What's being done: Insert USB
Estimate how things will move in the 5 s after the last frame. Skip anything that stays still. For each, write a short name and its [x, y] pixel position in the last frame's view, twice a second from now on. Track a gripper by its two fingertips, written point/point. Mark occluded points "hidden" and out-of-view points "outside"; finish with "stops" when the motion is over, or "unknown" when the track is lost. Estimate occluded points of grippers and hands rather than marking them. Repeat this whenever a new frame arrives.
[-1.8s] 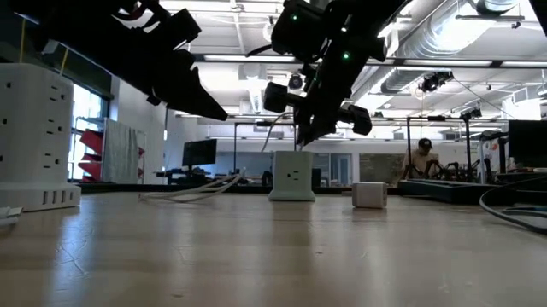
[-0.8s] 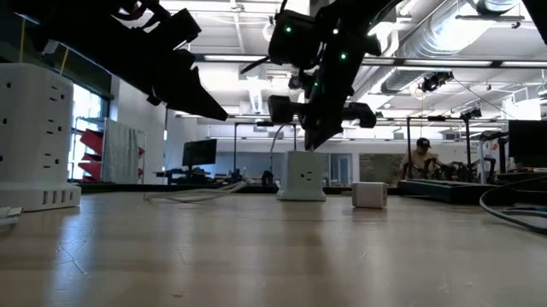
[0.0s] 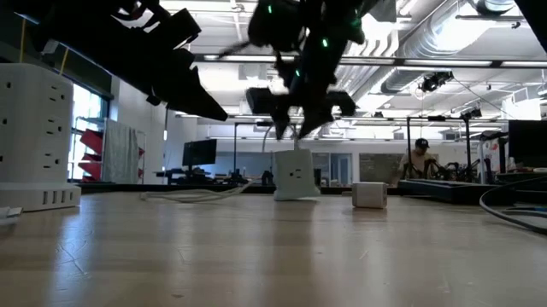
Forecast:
white USB charger block: [369, 195] [369, 195] [369, 195] [369, 195] [356, 195] [330, 195] [325, 195] stops
robot's right gripper: [279, 138]/[298, 137] [300, 121]/[317, 116] [364, 100]/[367, 98] [383, 195]/[387, 185] [367, 200]/[370, 193] [355, 197]/[357, 195] [344, 182]/[363, 185] [334, 191]/[358, 199] [329, 212]/[352, 212] [321, 210]/[348, 208] [311, 207]/[334, 204]

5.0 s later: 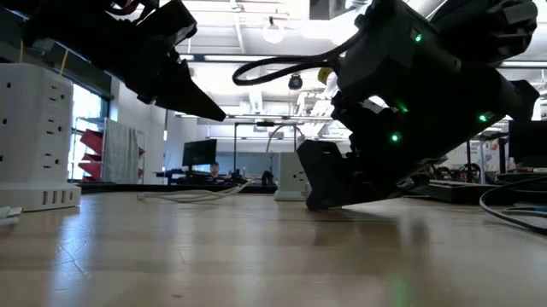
white USB charger block: [325, 195] [322, 177] [405, 127] [439, 149] [457, 160] [454, 159] [454, 159] [456, 159] stops
robot's right gripper: [311, 207]/[334, 204] [317, 186]/[328, 184] [417, 131]/[416, 129] [462, 138]/[455, 139] [471, 164]/[463, 164] [466, 160]/[459, 160] [468, 160]/[460, 160] [470, 159]/[463, 159] stops

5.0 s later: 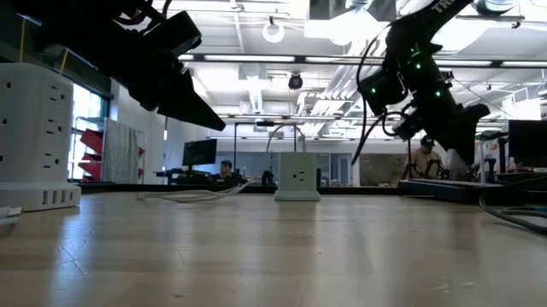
white USB charger block: [459, 160] [461, 163] [462, 166] [462, 167] [458, 167] [456, 167] [453, 167] stops
robot's right gripper: [472, 161]/[465, 161] [481, 165]/[473, 164] [475, 170]/[467, 169] [474, 170]/[467, 169] [469, 173]/[458, 169] [471, 172]/[465, 170] [464, 174]/[458, 173] [467, 175]/[459, 173] [482, 169]/[472, 168] [455, 151]/[452, 150] [461, 154]/[461, 154]

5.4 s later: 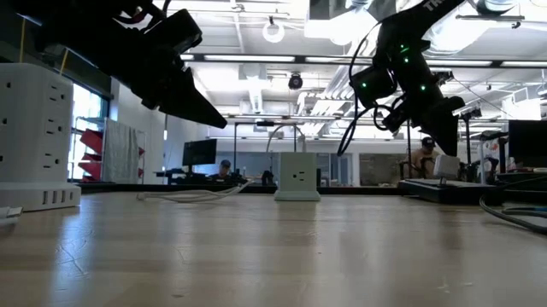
white USB charger block: [447, 167] [447, 166] [446, 166] [447, 166] [447, 166] [443, 167] [458, 169] [463, 168] [464, 168] [466, 168] [472, 168]
black power strip: [444, 191] [444, 191] [444, 191] [444, 191] [444, 191] [444, 191] [451, 190] stops
robot's right gripper: [453, 158]/[453, 158] [458, 156]/[458, 156] [436, 147]/[436, 147] [443, 150]/[443, 150] [447, 151]/[447, 151] [442, 154]/[442, 154] [443, 160]/[443, 160] [438, 150]/[438, 150] [463, 149]/[463, 149] [476, 153]/[476, 153] [481, 157]/[481, 157]

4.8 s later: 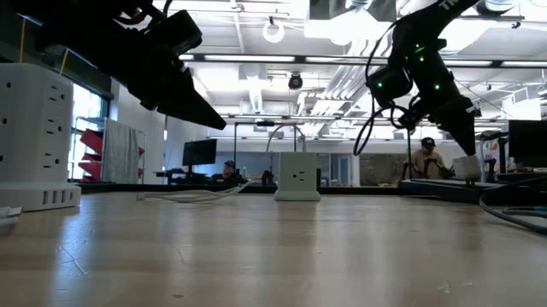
white USB charger block: [467, 168] [475, 168] [462, 168] [463, 168] [450, 168] [444, 167] stops
black power strip: [455, 190] [455, 190] [451, 191] [451, 191] [447, 191] stops
robot's right gripper: [473, 154]/[473, 154] [484, 160]/[484, 160] [464, 156]/[464, 156] [464, 159]/[464, 159] [453, 162]/[453, 162] [444, 148]/[444, 148] [441, 153]/[441, 153] [433, 156]/[433, 156] [434, 147]/[434, 147] [448, 161]/[448, 161] [438, 162]/[438, 162]

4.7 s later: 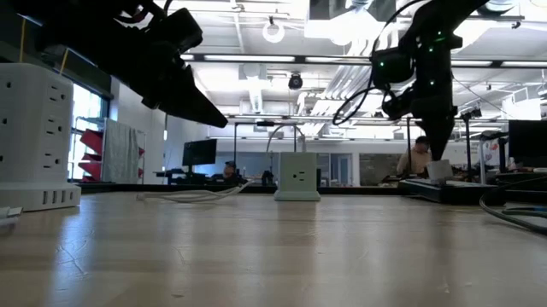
large white power tower: [36, 138] [36, 138] [36, 138] [36, 138] [36, 138] [36, 138] [36, 138] [36, 138] [27, 138] [19, 138] [19, 138]
robot's left gripper: [225, 124]/[226, 124] [226, 123]/[227, 123] [226, 123]/[227, 122] [227, 121]/[228, 121] [226, 117]/[227, 115] [243, 82]/[244, 79] [245, 101]/[245, 101] [188, 106]/[183, 104] outside outside outside
robot's right gripper: [437, 162]/[437, 162] [441, 163]/[441, 163] [450, 170]/[450, 170] [416, 119]/[416, 119] [398, 84]/[398, 84] [341, 103]/[341, 103] [298, 124]/[301, 122] [320, 111]/[312, 113] [365, 66]/[360, 66] [380, 53]/[372, 53] [405, 44]/[395, 46]

